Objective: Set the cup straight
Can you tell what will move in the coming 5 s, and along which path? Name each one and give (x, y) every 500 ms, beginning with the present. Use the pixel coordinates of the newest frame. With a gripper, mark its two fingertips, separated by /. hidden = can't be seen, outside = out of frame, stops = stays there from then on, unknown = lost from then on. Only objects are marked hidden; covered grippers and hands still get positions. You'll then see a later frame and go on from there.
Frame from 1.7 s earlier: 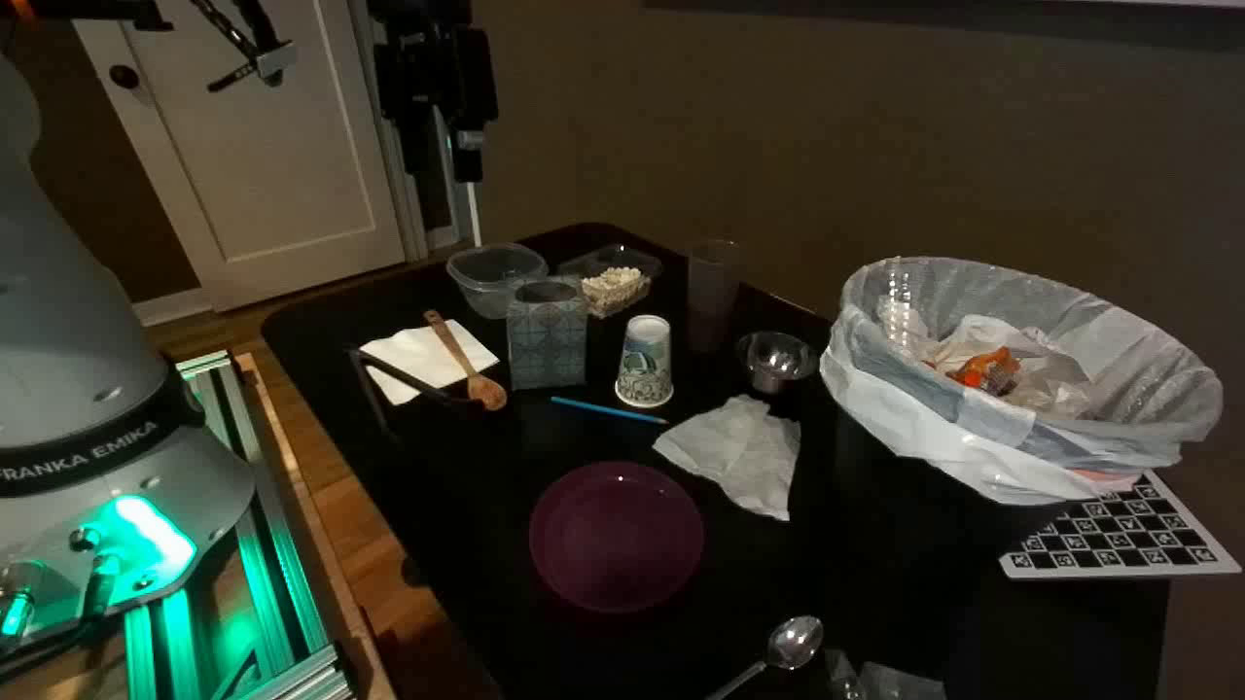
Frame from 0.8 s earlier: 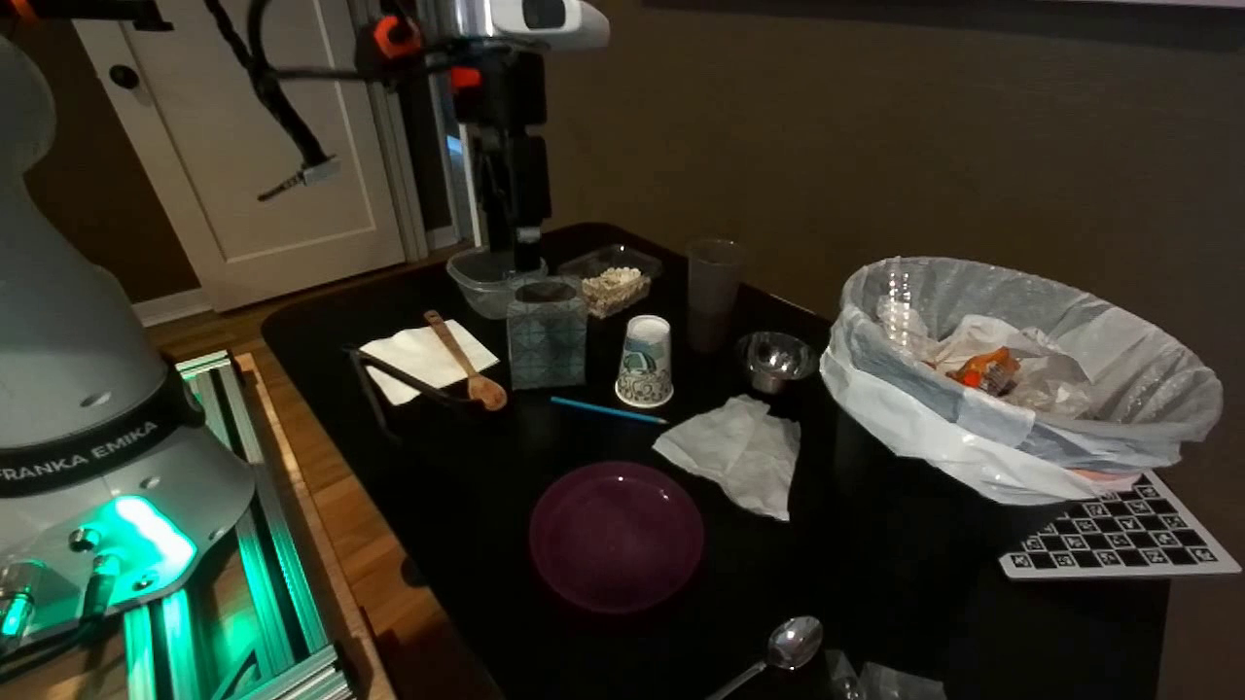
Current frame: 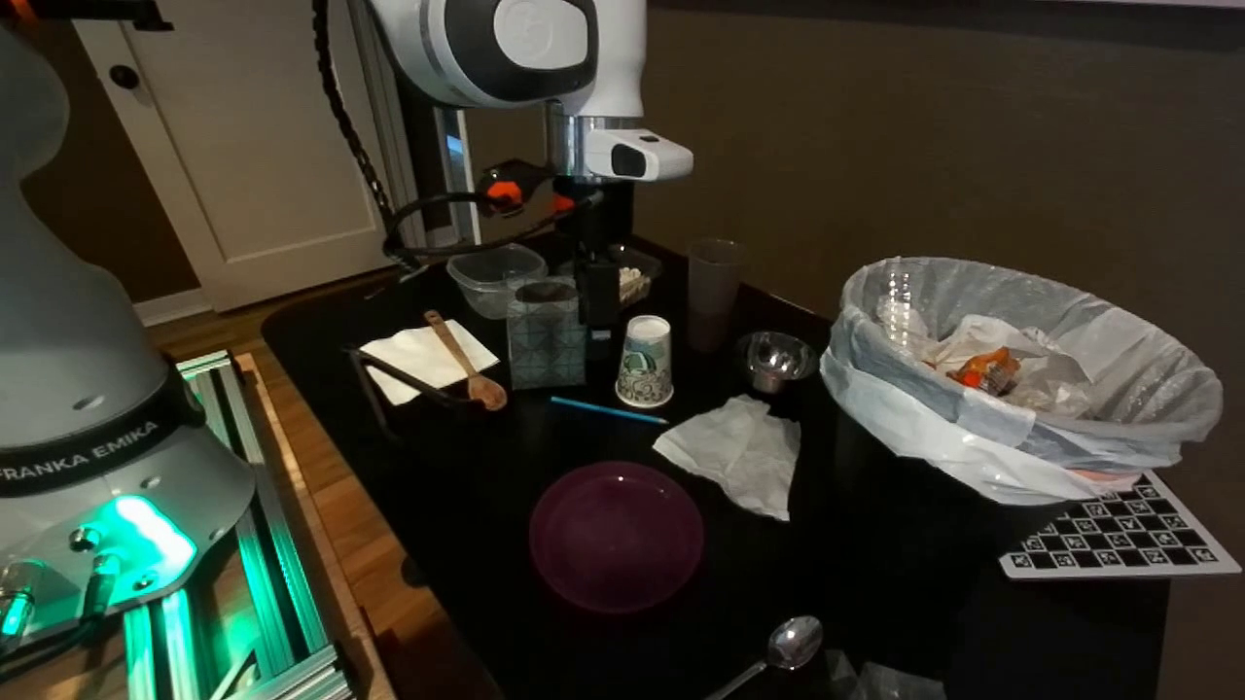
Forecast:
gripper: (602, 357)/(590, 324) (648, 358)/(657, 313) (661, 371)/(679, 327) (669, 370)/(687, 329) (657, 365)/(675, 327) (652, 362)/(672, 326) (655, 353)/(668, 330) (655, 351)/(666, 329) (663, 349)/(672, 326) (676, 351)/(683, 329) (681, 351)/(687, 329)

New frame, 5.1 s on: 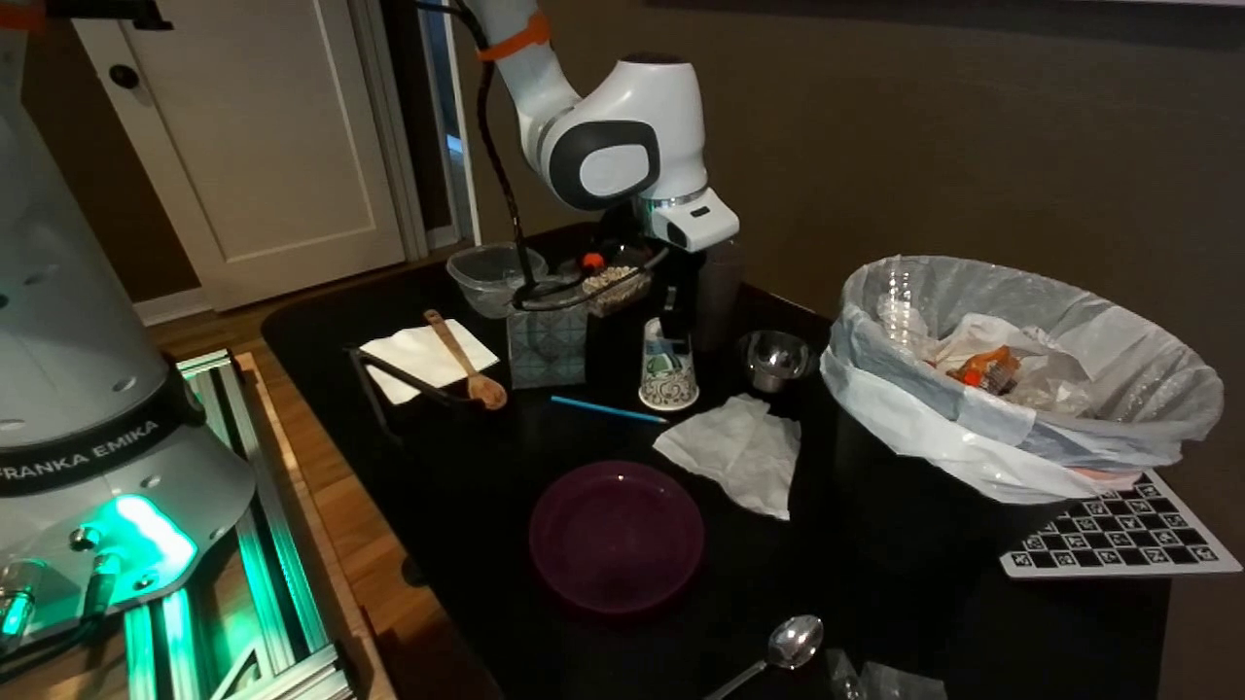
patterned white paper cup: (667, 366) (687, 360) (675, 360) (660, 361) (646, 362) (643, 370) (636, 382) stops
gripper: (682, 351)/(688, 328) (697, 339)/(701, 315) (686, 333)/(686, 309) (673, 337)/(673, 313) (663, 344)/(664, 308) (671, 356)/(677, 316) (683, 362)/(697, 319) (664, 384)/(688, 343) (642, 385)/(673, 347) (655, 408)/(685, 372) (641, 414)/(665, 389)

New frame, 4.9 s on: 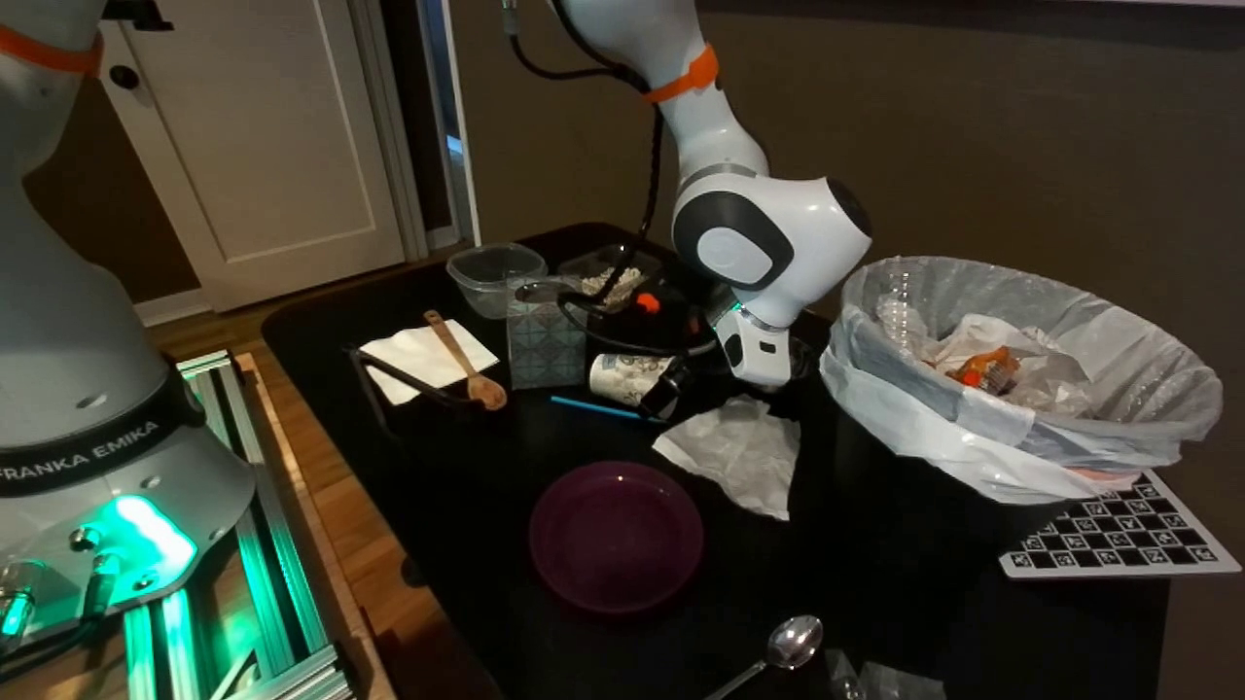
patterned white paper cup: (634, 383) (638, 372) (641, 361) (645, 350) (668, 354) (684, 359) (681, 368) stops
gripper: (642, 415)/(667, 387) (653, 395)/(662, 385) (659, 372)/(660, 370) (666, 358)/(666, 356) (689, 348)/(689, 346) (695, 352)/(695, 349) (695, 359)/(694, 339) (697, 349)/(693, 306) (698, 348)/(693, 303) (701, 319)/(694, 278) (700, 296)/(692, 257)

